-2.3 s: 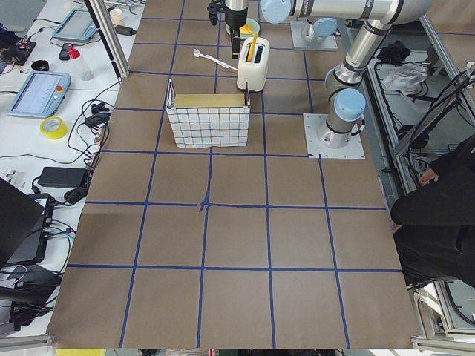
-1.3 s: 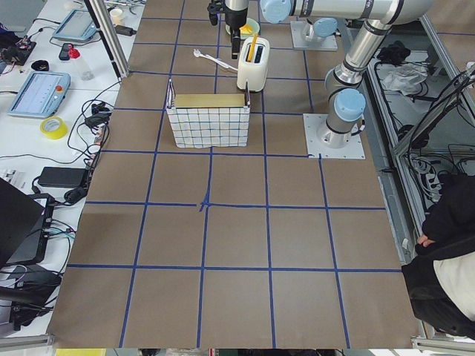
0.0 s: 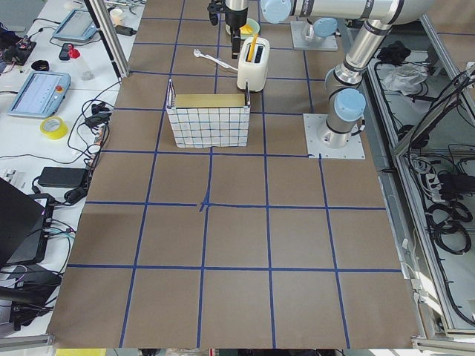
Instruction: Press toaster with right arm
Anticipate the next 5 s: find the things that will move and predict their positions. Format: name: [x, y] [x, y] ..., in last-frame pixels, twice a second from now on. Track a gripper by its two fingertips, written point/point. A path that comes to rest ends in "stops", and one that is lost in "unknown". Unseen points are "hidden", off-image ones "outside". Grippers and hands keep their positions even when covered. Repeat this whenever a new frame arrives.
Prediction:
right gripper: outside outside outside outside [251, 25]/[251, 23] [252, 28]/[252, 27] [253, 32]/[253, 30] [256, 34]/[256, 33] [259, 36]/[259, 34] [258, 38]/[258, 37] [258, 41]/[258, 40]

